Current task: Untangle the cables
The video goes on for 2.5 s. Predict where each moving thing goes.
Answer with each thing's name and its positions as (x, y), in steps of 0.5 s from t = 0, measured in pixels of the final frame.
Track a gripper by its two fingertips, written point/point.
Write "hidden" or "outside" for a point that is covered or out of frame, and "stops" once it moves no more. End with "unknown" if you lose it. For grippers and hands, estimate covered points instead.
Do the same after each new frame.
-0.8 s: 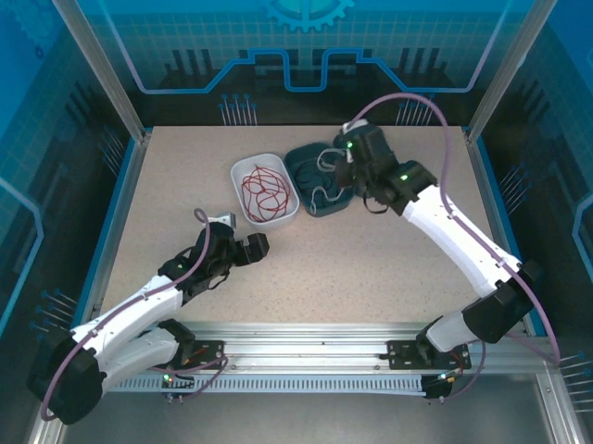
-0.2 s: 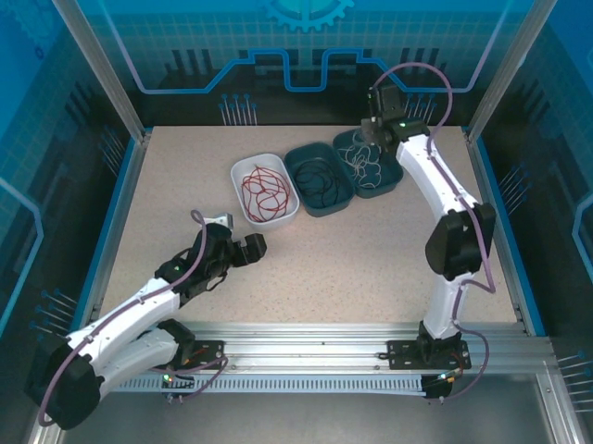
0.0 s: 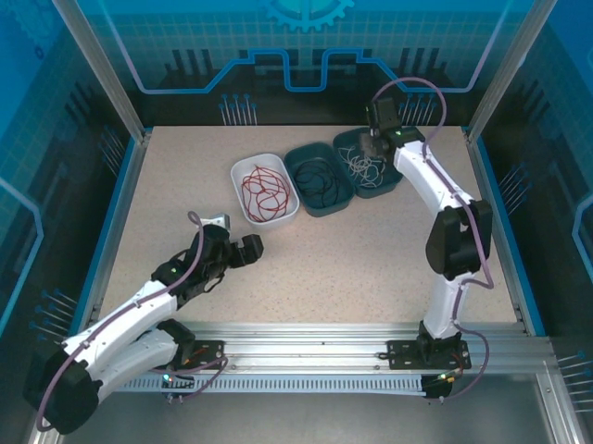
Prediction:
robot's left gripper: (226, 248)/(256, 241) (189, 226)/(224, 222) (170, 223)/(203, 217) (190, 214)/(222, 214) (195, 203)/(225, 203) (196, 204)/(226, 205)
robot's right gripper: (368, 146)/(390, 143) (390, 194)/(426, 192) (401, 221)/(436, 217) (393, 218)/(427, 214) (381, 215)/(413, 210) (387, 207)/(418, 204)

